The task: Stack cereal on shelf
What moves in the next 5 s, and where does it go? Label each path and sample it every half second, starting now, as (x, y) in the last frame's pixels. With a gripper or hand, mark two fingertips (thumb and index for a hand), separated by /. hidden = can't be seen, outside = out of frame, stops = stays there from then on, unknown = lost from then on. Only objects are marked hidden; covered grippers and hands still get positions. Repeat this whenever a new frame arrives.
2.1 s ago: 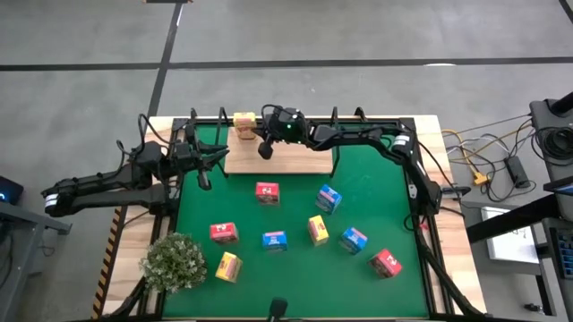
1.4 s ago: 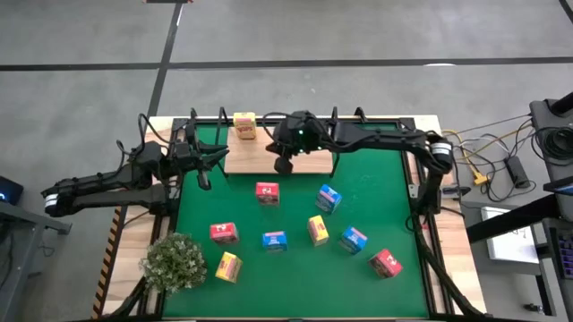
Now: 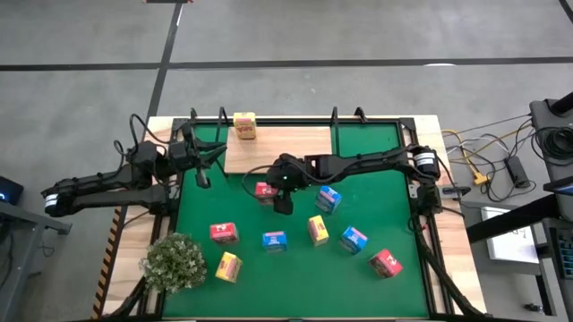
red cereal box: (267, 193) (268, 182) (269, 170) (273, 152) (279, 134) stops
robot's right gripper: (268, 197)/(270, 180) (270, 198)/(271, 186) (269, 194)/(270, 185) (276, 154)/(278, 144) (282, 134)/(282, 125) (283, 130)/(284, 121) (283, 130)/(284, 119) (283, 126)/(285, 115) (300, 134)/(300, 132) (291, 123)/(291, 122) (294, 131)/(295, 131)

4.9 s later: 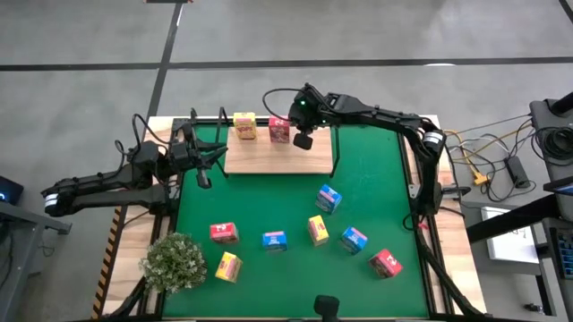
robot's left gripper: (227, 144)/(228, 147) (227, 145)/(228, 147) (227, 145)/(228, 147) (227, 145)/(228, 147) (227, 145)/(228, 147) (227, 145)/(228, 147) (227, 145)/(228, 147) (229, 147)/(229, 149) (241, 172)/(241, 174) (250, 198)/(249, 200) (257, 222)/(255, 224)
robot's right gripper: (295, 125)/(295, 125) (278, 144)/(278, 143) (280, 135)/(280, 135) (282, 131)/(282, 131) (275, 129)/(275, 128) (276, 133)/(276, 132) (278, 133)/(278, 133) (272, 147)/(272, 147) (275, 193)/(275, 193) (282, 223)/(282, 223) (280, 236)/(280, 236)

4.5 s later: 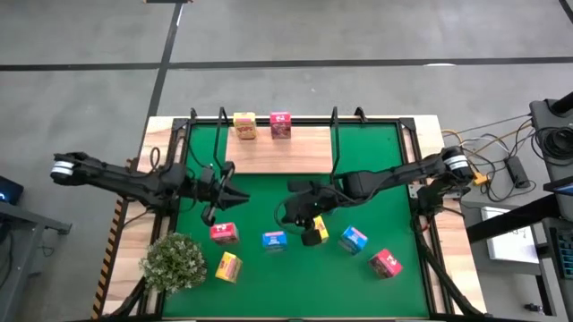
blue cereal box: (275, 241) (275, 241) (275, 241) (274, 240) (274, 240) (274, 241) (274, 241) (279, 224) (293, 178) (307, 132) (310, 127)
robot's left gripper: (250, 198)/(249, 200) (257, 222)/(255, 224) (255, 223)/(254, 225) (256, 222)/(255, 224) (257, 220)/(255, 223) (257, 220)/(255, 223) (257, 219)/(256, 222) (256, 218)/(255, 220) (251, 214)/(250, 217) stops
robot's right gripper: (282, 223)/(282, 223) (280, 236)/(280, 236) (279, 242)/(279, 242) (278, 246)/(276, 231) (276, 242)/(275, 222) (277, 244)/(275, 226) (277, 242)/(275, 230) (276, 239)/(275, 230) (288, 183)/(287, 174) (309, 130)/(309, 122) (313, 123)/(312, 117)

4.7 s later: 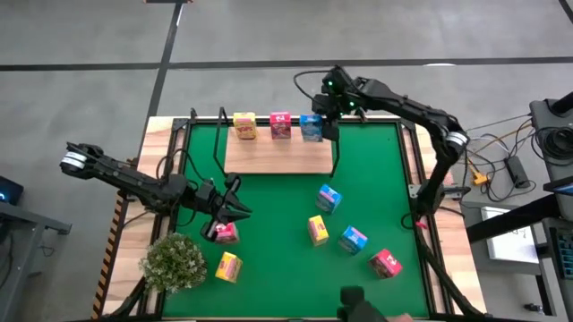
human hand: (381, 320)/(374, 312) (376, 318)/(370, 300) (373, 318)/(366, 299) (373, 318)/(366, 299) (374, 318)/(367, 301) (373, 320)/(366, 307) (370, 320)/(362, 308) (366, 319)/(358, 305) (368, 319)/(361, 304) (369, 318)/(361, 301) (364, 314)/(354, 293)
robot's right gripper: (313, 124)/(313, 117) (311, 122)/(311, 115) (311, 123)/(311, 116) (310, 124)/(311, 117) (311, 124)/(311, 117) (310, 125)/(311, 115) (302, 121)/(302, 113) (297, 112)/(297, 111) (298, 109)/(298, 109) (306, 120)/(307, 111) (306, 126)/(307, 112)

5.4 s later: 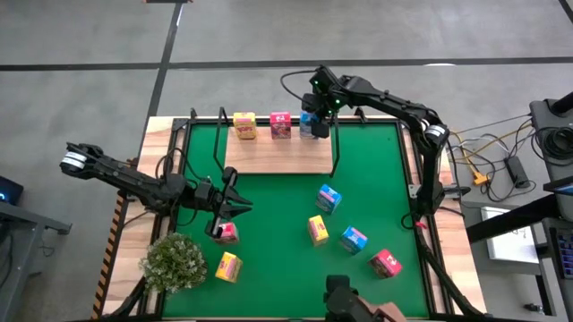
robot's left gripper: (252, 205)/(251, 208) (252, 205)/(251, 208) (252, 205)/(251, 208) (256, 190)/(256, 193) (267, 199)/(267, 201) (245, 215)/(245, 217) (226, 232)/(226, 239) (218, 230)/(220, 246) (217, 225)/(219, 240) (216, 220)/(219, 235) (219, 223)/(220, 233)
robot's right gripper: (306, 124)/(306, 114) (307, 127)/(307, 118) (305, 125)/(306, 113) (299, 126)/(300, 113) (291, 171)/(287, 157) (295, 199)/(289, 185) (298, 207)/(292, 192) stops

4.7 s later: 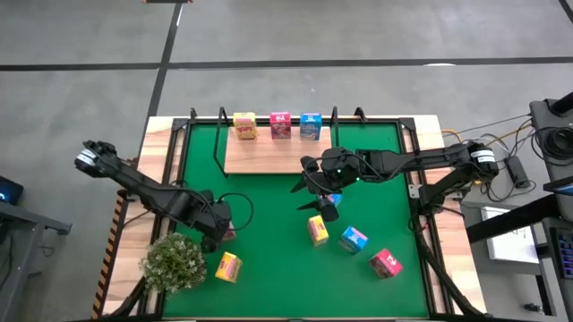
red cereal box: (222, 231) (225, 231) (255, 204) (268, 165) (269, 150) stops
robot's left gripper: (218, 221)/(220, 234) (221, 224)/(222, 232) (243, 198)/(243, 208) (260, 157)/(262, 165) (264, 145)/(268, 153) (271, 143)/(274, 154) (261, 139)/(264, 151) (254, 148)/(256, 161) (246, 148)/(249, 161) stops
robot's right gripper: (296, 209)/(290, 194) (299, 206)/(294, 191) (310, 201)/(305, 185) (310, 200)/(305, 184) (310, 201)/(305, 184) (310, 201)/(305, 185) (308, 196)/(305, 179) (301, 167)/(303, 151) (278, 155)/(277, 141) (267, 151)/(265, 138) (268, 151)/(266, 138)

